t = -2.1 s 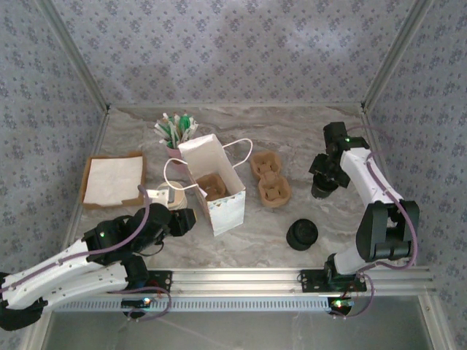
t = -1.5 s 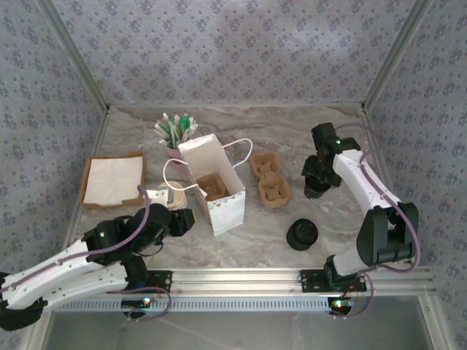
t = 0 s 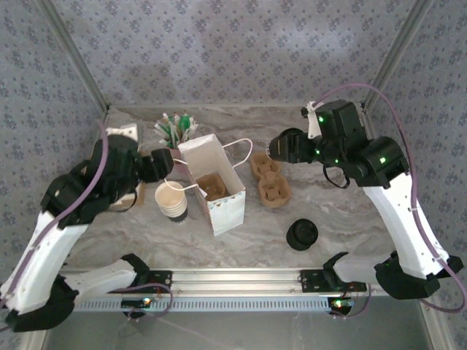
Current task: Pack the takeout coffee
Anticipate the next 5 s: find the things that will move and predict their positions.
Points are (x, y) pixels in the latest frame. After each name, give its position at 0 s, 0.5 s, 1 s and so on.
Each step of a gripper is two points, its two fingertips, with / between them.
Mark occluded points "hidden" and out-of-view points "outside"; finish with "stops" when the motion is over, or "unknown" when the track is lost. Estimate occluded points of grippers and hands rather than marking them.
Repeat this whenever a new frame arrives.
black lidded coffee cup: (285, 145) (269, 147) (266, 146) (240, 156) (223, 173) (226, 185) (230, 192) (231, 194) (230, 195) stops
white paper bag: (214, 185) (214, 185) (214, 185) (214, 185) (214, 185) (217, 188) (220, 192) stops
brown cardboard cup carrier: (215, 192) (215, 192) (215, 192) (215, 192) (215, 192) (217, 195) (220, 199) (221, 201) (221, 201) (221, 201) hidden
robot's left gripper: (145, 159)/(169, 155) (170, 132)/(189, 125) (179, 127)/(196, 120) (185, 130)/(202, 123) (189, 140)/(206, 133) (191, 149)/(208, 142) (199, 158)/(215, 152) (181, 153)/(199, 145) (162, 153)/(183, 146) (156, 178)/(175, 173) (169, 189)/(178, 186)
robot's right gripper: (284, 145)/(306, 142) (270, 150)/(291, 142) (273, 147)/(295, 136) (234, 158)/(252, 146) (217, 171)/(235, 158) (217, 182)/(235, 168) (222, 191)/(239, 176) (223, 193)/(240, 178) (222, 193)/(239, 179) (219, 193)/(236, 179) (217, 194)/(233, 180)

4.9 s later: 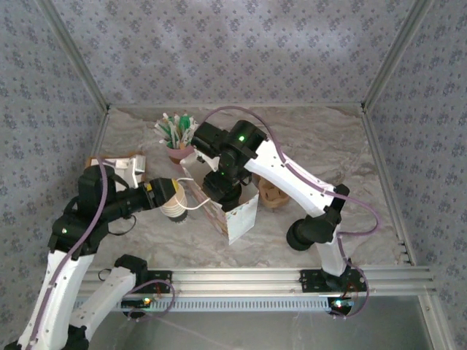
robot's left gripper: (167, 187)/(178, 184) (175, 194)/(180, 192) (178, 195)/(179, 195) stops
robot's right gripper: (217, 194)/(234, 180) (217, 193)/(234, 180) (220, 196)/(237, 183) (223, 199)/(240, 186) (223, 201)/(239, 187) (222, 204)/(238, 190) (224, 206)/(240, 193) stops

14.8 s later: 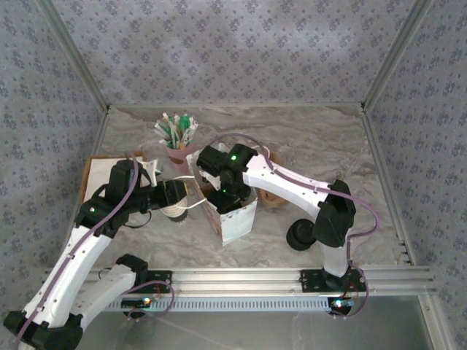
white paper bag: (222, 195) (223, 199) (224, 201) (225, 201) (225, 203) stops
brown cardboard cup carrier: (220, 202) (221, 205) (222, 207) (223, 208) (223, 210) stops

